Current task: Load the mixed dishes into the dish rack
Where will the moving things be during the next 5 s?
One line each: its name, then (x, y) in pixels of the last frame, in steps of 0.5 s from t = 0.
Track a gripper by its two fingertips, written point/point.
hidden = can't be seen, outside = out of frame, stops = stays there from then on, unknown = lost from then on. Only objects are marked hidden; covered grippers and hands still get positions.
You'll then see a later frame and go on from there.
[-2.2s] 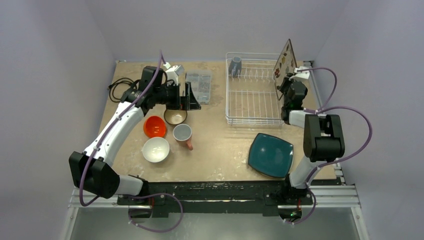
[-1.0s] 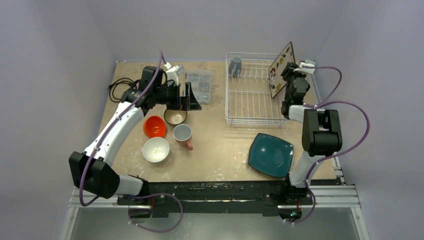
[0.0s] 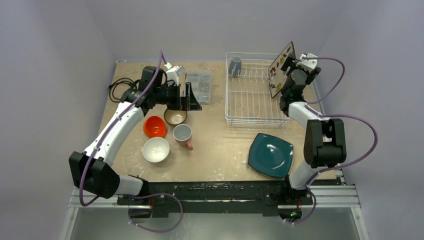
left gripper: (201, 109)/(191, 85) (205, 111)/(195, 87) (209, 114)/(199, 89) (228, 134)/(224, 110) (246, 154)/(249, 132) (251, 157)/(255, 136) (252, 156)/(256, 137) (252, 153)/(256, 137) (252, 150)/(255, 138) (254, 150)/(257, 137) (254, 155)/(255, 143)
right gripper: (282, 68)/(290, 58) (266, 83)/(272, 85) (251, 99)/(253, 113) (260, 105)/(262, 121) (269, 112)/(271, 129) (272, 114)/(273, 132) (272, 116)/(273, 133) (270, 116)/(271, 134) (268, 117)/(269, 134) stops

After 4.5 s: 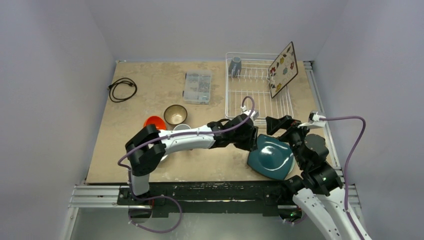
left gripper: (254, 150)/(257, 137) (254, 155)/(255, 143) (253, 160)/(253, 150) (253, 163)/(251, 155) (251, 162)/(248, 154) (251, 160)/(247, 151) (254, 163)/(250, 156) (254, 166)/(251, 160) (251, 165)/(249, 161) (251, 164)/(248, 159) (250, 162)/(248, 158)

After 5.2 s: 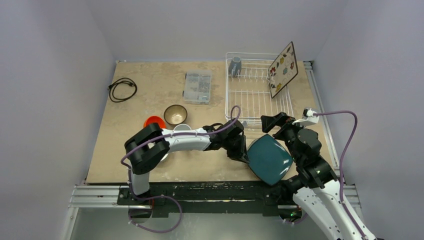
dark teal square plate: (269, 159) (270, 160) (270, 160) (268, 160) (263, 160) (258, 160) (257, 160) (257, 160) (254, 156) (232, 136) (211, 115)
left gripper: (249, 162)/(248, 157) (250, 162)/(248, 158) (249, 161)/(248, 157) (248, 161)/(246, 157) (243, 161)/(241, 157) (238, 160)/(236, 157) (239, 160)/(236, 157) (241, 160)/(238, 156) (240, 155)/(237, 152) (217, 137)/(215, 134) (195, 119)/(193, 116)
right gripper: (261, 116)/(263, 132) (260, 116)/(262, 131) (260, 116)/(262, 131) (258, 123)/(262, 136) (256, 134)/(263, 145) (254, 146)/(264, 153) (253, 146)/(263, 153) (252, 145)/(261, 151) (251, 142)/(261, 149) (248, 132)/(258, 141) (245, 121)/(255, 133)

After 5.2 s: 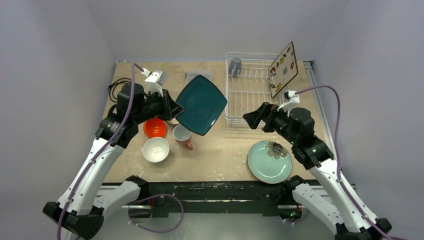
dark teal square plate: (200, 105) (202, 109) (211, 109) (215, 111) (219, 113) (255, 94) (270, 79) (269, 74) (270, 71) stops
left gripper: (184, 111)/(182, 107) (185, 112)/(184, 110) (193, 111)/(192, 109) (198, 112)/(196, 109) (200, 112)/(198, 108) (188, 103)/(173, 88) (186, 93)/(168, 79) (189, 90)/(171, 76) (189, 88)/(170, 73) (186, 84)/(166, 69) (185, 82)/(163, 67)
right gripper: (243, 116)/(253, 129) (230, 121)/(242, 131) (224, 122)/(236, 129) (227, 119)/(234, 123) (229, 118)/(233, 121) (261, 104)/(265, 109) (274, 90)/(277, 92) (271, 79)/(274, 79) (269, 70)/(273, 70) (270, 64)/(274, 64) (270, 65)/(275, 65)

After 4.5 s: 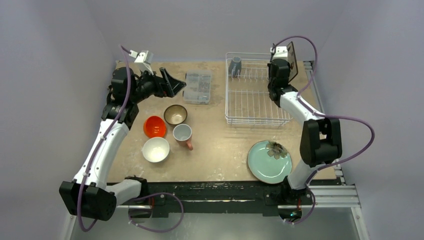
left gripper: (186, 84)/(165, 68) (185, 82)/(162, 67) (183, 81)/(160, 65) (182, 80)/(158, 64) (183, 80)/(158, 64) (183, 80)/(158, 63) (205, 100)/(187, 80) (235, 135)/(228, 113) (250, 159)/(246, 137) (254, 163)/(250, 149) (254, 163)/(251, 159)
right gripper: (270, 64)/(274, 64) (270, 65)/(275, 65) (270, 66)/(275, 66) (272, 67)/(277, 67) (276, 70)/(282, 63) (241, 101)/(248, 108) (240, 108)/(245, 123) (264, 112)/(264, 129) (272, 116)/(271, 134) stops

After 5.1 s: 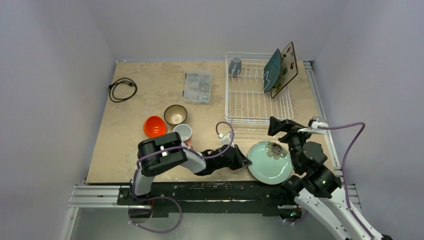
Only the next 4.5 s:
light green round flower plate: (269, 162) (253, 159) (234, 159) (214, 155) (207, 155) (204, 157) (205, 142) (219, 122) (238, 110) (258, 98)
left gripper: (252, 164)/(249, 160) (236, 160)/(234, 157) (218, 159)/(215, 156) (197, 155)/(195, 152) (189, 154)/(187, 151) (187, 152)/(186, 147) (183, 127)/(178, 115) (184, 108)/(170, 95) (191, 107)/(166, 90) (198, 106)/(162, 85)
right gripper: (270, 117)/(269, 135) (265, 118)/(264, 135) (255, 118)/(255, 134) (231, 128)/(237, 138) (214, 142)/(220, 148) (211, 148)/(215, 151) (215, 136)/(217, 139) (228, 122)/(231, 125) (244, 116)/(247, 118) (261, 110)/(264, 110)

